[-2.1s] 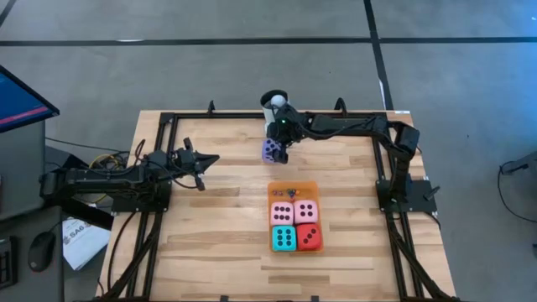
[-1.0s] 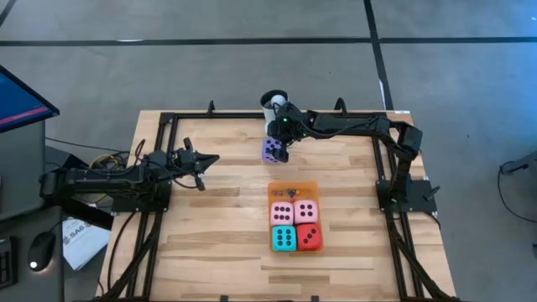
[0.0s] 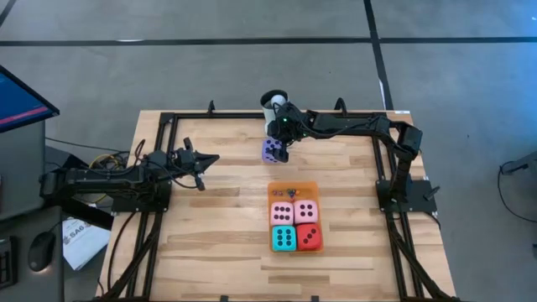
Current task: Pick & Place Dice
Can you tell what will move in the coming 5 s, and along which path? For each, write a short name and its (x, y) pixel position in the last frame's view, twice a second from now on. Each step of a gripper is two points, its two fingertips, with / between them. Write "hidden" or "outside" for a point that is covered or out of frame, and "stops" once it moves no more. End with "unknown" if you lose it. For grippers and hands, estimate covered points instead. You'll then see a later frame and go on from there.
robot's right gripper: (266, 152)/(268, 133) (265, 152)/(268, 133) (263, 150)/(265, 131) (266, 150)/(268, 131) (270, 150)/(272, 132) (269, 153)/(271, 135) (268, 156)/(270, 138) (273, 160)/(275, 142) stops

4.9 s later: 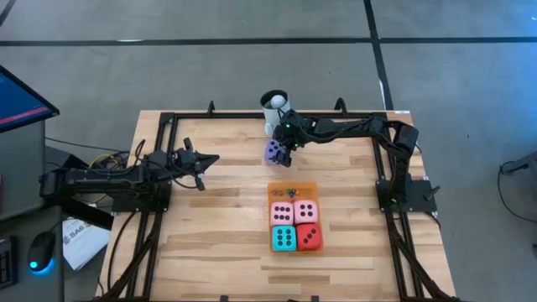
large purple die: (275, 153) (275, 153) (275, 153) (275, 153) (276, 154) (277, 155) (281, 156) (289, 148) (300, 157) (300, 167) (301, 177)
robot's right gripper: (272, 159)/(276, 143) (272, 160)/(276, 143) (270, 159)/(274, 142) (271, 159)/(275, 143) (272, 160)/(275, 143) (272, 161)/(276, 144) (277, 162)/(280, 146) (285, 155)/(287, 137) (298, 165)/(298, 145) (299, 179)/(297, 158) (298, 183)/(297, 163)

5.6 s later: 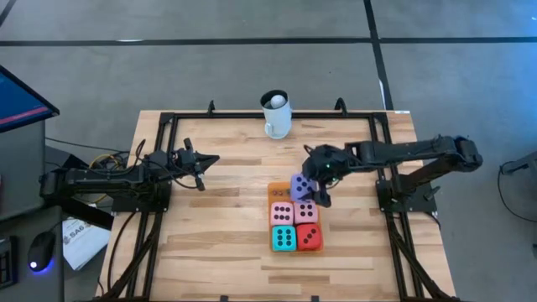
large purple die: (304, 188) (301, 191) (299, 195) (297, 199) (295, 207) (296, 213) (296, 214) stops
robot's right gripper: (302, 197)/(301, 177) (304, 202)/(302, 181) (302, 210)/(302, 189) (294, 208)/(296, 186) (292, 219)/(293, 196) (293, 226)/(293, 203) (293, 227)/(293, 202) (291, 227)/(292, 203) (293, 227)/(293, 203) stops

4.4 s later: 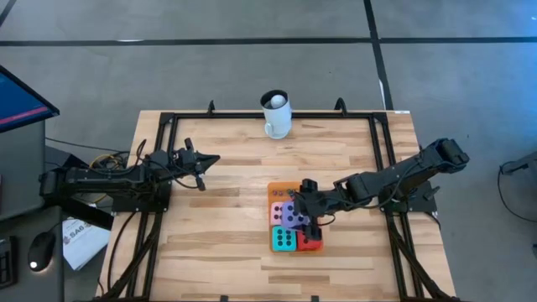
robot's left gripper: (220, 156)/(220, 156) (221, 158)/(221, 158) (241, 172)/(241, 172) (249, 171)/(249, 171) (249, 166)/(249, 166) (250, 173)/(250, 173) (274, 194)/(274, 194) (284, 205)/(284, 205) (296, 213)/(296, 213) (296, 215)/(296, 215) (300, 218)/(300, 218)

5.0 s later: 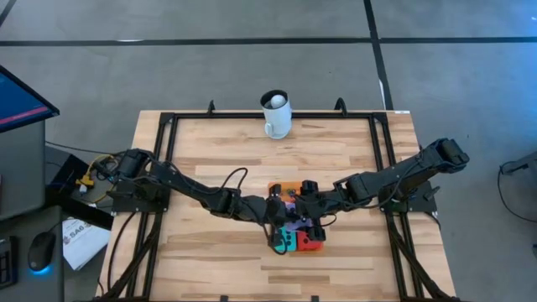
robot's left gripper: (300, 218)/(300, 218) (299, 218)/(299, 218) (299, 217)/(299, 217) (297, 218)/(297, 218) (297, 215)/(297, 215) (298, 213)/(298, 213) (295, 201)/(295, 201) (280, 178)/(280, 178) (253, 171)/(253, 171) (234, 168)/(234, 168) (231, 168)/(231, 168)
robot's right gripper: (297, 230)/(294, 205) (296, 233)/(293, 208) (296, 233)/(292, 208) (295, 235)/(290, 210) (298, 232)/(293, 206) (308, 225)/(303, 200) (316, 222)/(310, 196) (322, 214)/(315, 186) (319, 203)/(314, 175) (316, 190)/(314, 164) (311, 186)/(311, 160)

